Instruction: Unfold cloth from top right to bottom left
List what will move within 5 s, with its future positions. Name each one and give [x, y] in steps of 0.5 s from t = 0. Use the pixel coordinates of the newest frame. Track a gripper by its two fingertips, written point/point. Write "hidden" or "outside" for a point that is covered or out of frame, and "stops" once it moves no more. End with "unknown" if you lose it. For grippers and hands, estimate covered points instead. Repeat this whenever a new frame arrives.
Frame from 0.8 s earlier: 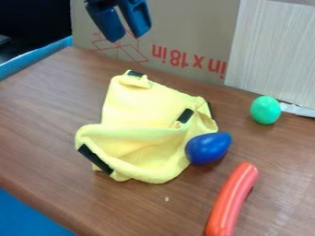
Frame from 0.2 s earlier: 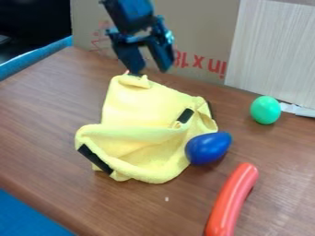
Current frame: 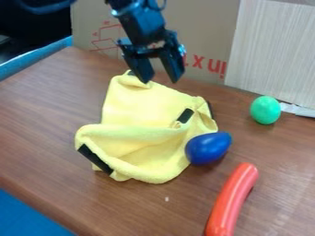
yellow cloth: [145, 130] [145, 130] [145, 130] [145, 130] [146, 129] [148, 132] [149, 135] [136, 138] [122, 137] [118, 138] [112, 138]
black robot gripper: [148, 81]/[177, 80] [155, 98]/[185, 98] [160, 111]/[190, 112] [168, 116]/[186, 116] [181, 119]/[187, 120] [178, 111]/[184, 110] [165, 98]/[171, 96] [120, 94]/[126, 92] [74, 96]/[81, 94] [58, 101]/[65, 99] [40, 103]/[47, 100]

